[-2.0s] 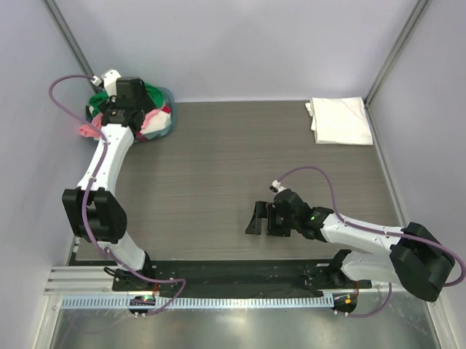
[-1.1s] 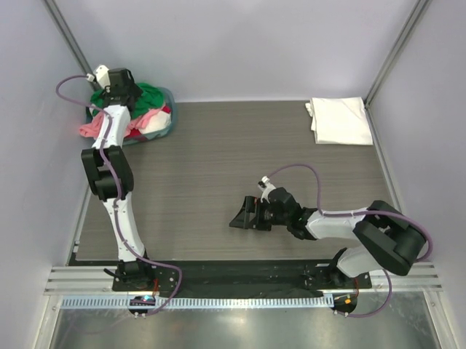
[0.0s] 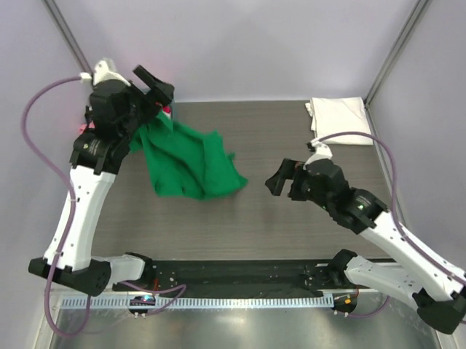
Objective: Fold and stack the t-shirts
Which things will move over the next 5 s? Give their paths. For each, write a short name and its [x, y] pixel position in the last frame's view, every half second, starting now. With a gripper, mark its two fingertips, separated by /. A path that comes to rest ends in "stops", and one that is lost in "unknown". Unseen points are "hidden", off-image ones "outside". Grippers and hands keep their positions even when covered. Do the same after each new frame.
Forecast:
green t-shirt: [186, 160] [198, 199] [198, 199] [198, 199] [198, 199] [198, 199] [198, 199] [198, 199] [192, 196] [192, 199] [191, 200]
robot's left gripper: [152, 104]/[172, 86] [153, 187]/[174, 173] [184, 224]/[202, 216] [186, 200]/[204, 194] [186, 187]/[198, 184] [188, 188]/[201, 186] [189, 188]/[199, 186] [189, 174]/[189, 174] [166, 142]/[166, 142] [156, 154]/[156, 154] [150, 157]/[150, 157]
robot's right gripper: [267, 182]/[290, 185] [257, 211]/[280, 212] [249, 207]/[272, 209] [255, 202]/[277, 205] [257, 210]/[279, 214] [258, 215]/[279, 218] [257, 217]/[278, 221] [257, 217]/[278, 221] [252, 206]/[273, 211] [243, 202]/[264, 205] [235, 209]/[249, 211]

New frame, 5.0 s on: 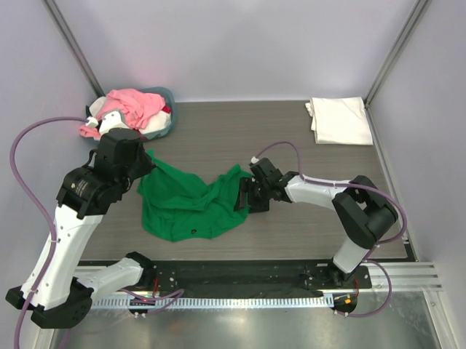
robot's left gripper: [150, 157]/[150, 157] [156, 149]/[156, 149] [133, 121]/[133, 121] [167, 125]/[167, 125] [126, 158]/[146, 142] [155, 211]/[167, 202] [161, 220]/[170, 213] [156, 219]/[165, 212] [161, 217]/[165, 214] [163, 215]/[163, 215] [154, 191]/[154, 191]
robot's right gripper: [235, 209]/[249, 211] [255, 191]/[255, 191] [285, 123]/[286, 124] [276, 175]/[286, 180] [274, 181]/[284, 186] [270, 187]/[280, 192] [270, 191]/[280, 195] [271, 193]/[280, 198] [271, 194]/[280, 198] [271, 195]/[280, 199] [250, 184]/[262, 189]

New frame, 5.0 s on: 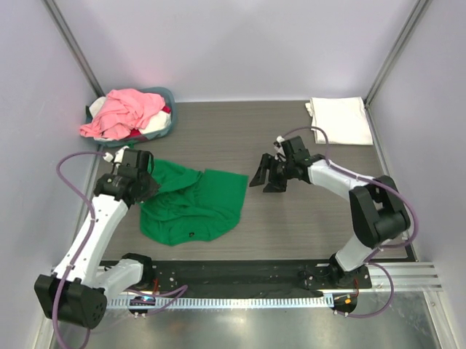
green t-shirt: [188, 201] [187, 200] [186, 200] [186, 199] [203, 174] [202, 174] [241, 195] [248, 189] [244, 170] [245, 167] [241, 179]
robot's left gripper: [155, 191]/[155, 191] [147, 192]/[147, 192] [146, 193]/[146, 193] [143, 181]/[143, 181] [122, 155]/[122, 155] [89, 145]/[89, 145] [76, 129]/[76, 129] [142, 151]/[144, 148] [148, 162]/[162, 148] [170, 209]/[184, 198] [158, 216]/[173, 206]
robot's right gripper: [251, 185]/[264, 190] [241, 177]/[252, 181] [240, 180]/[242, 181] [247, 177]/[247, 177] [270, 129]/[270, 129] [342, 117]/[342, 117] [439, 106]/[439, 106] [293, 101]/[300, 101] [278, 126]/[295, 128] [283, 181]/[299, 185] [273, 207]/[288, 213]

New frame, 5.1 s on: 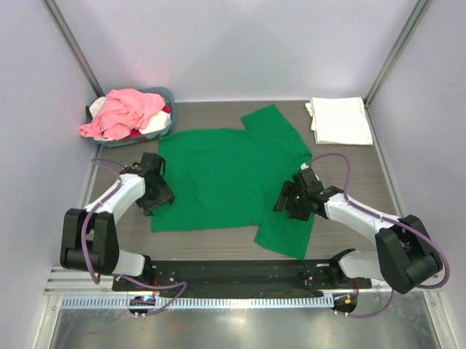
robot's left gripper: [155, 213]/[170, 203] [149, 227]/[158, 214] [150, 233]/[157, 221] [156, 225]/[156, 224] [158, 221]/[158, 221] [159, 218]/[159, 218] [160, 217]/[160, 217] [161, 216]/[161, 216] [154, 211]/[154, 211] [151, 218]/[151, 218] [152, 207]/[152, 207]
robot's right gripper: [275, 209]/[290, 215] [282, 195]/[299, 201] [284, 202]/[302, 208] [284, 203]/[301, 209] [279, 200]/[295, 207] [283, 185]/[299, 191] [297, 223]/[311, 231] [300, 234]/[302, 235] [303, 218]/[303, 218] [313, 221]/[313, 221] [301, 185]/[301, 185]

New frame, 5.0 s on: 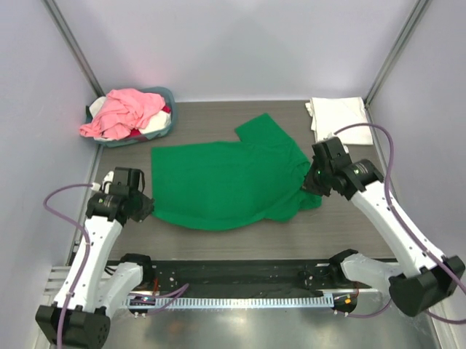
green t-shirt: [233, 179] [234, 176] [234, 175] [234, 175] [234, 175] [234, 175] [234, 175] [234, 174] [232, 174] [233, 190] [233, 191]
robot's left gripper: [152, 209]/[152, 209] [150, 200]/[150, 200] [151, 197]/[151, 197] [139, 196]/[149, 179] [152, 228]/[160, 211] [154, 225]/[160, 211] [154, 224]/[160, 211] [156, 216]/[157, 215] [140, 177]/[140, 177] [153, 223]/[153, 223] [147, 235]/[155, 211]
robot's right gripper: [302, 188]/[302, 188] [297, 166]/[297, 166] [294, 158]/[295, 158] [301, 166]/[316, 172] [304, 191]/[316, 198] [303, 195]/[316, 203] [308, 199]/[318, 205] [312, 197]/[312, 197] [314, 155]/[315, 155] [312, 213]/[312, 213] [304, 214]/[315, 225]

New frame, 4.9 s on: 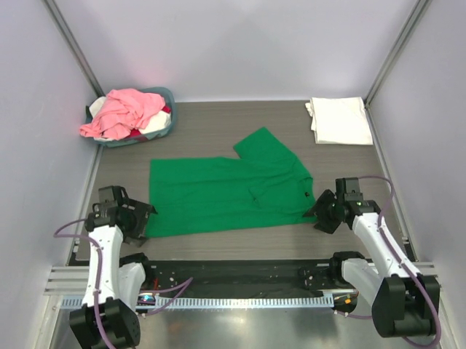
green t-shirt: [233, 191] [233, 191] [233, 191] [233, 191] [233, 191] [233, 191] [233, 192] [233, 193] [233, 193] [232, 196] [234, 202]
robot's left gripper: [149, 236]/[155, 213] [127, 206]/[143, 184] [125, 208]/[142, 189] [124, 206]/[140, 189] [125, 204]/[141, 188] [140, 165]/[153, 154] [147, 168]/[158, 160] [153, 160]/[156, 158] [155, 160]/[155, 160] [151, 169]/[151, 169] [149, 179]/[149, 179]
robot's right gripper: [304, 215]/[314, 225] [297, 156]/[311, 164] [266, 121]/[280, 124] [257, 127]/[269, 127] [265, 127]/[265, 127] [275, 125]/[275, 125] [274, 147]/[274, 147] [274, 149]/[274, 149] [276, 142]/[276, 142] [286, 158]/[286, 158] [297, 172]/[297, 172]

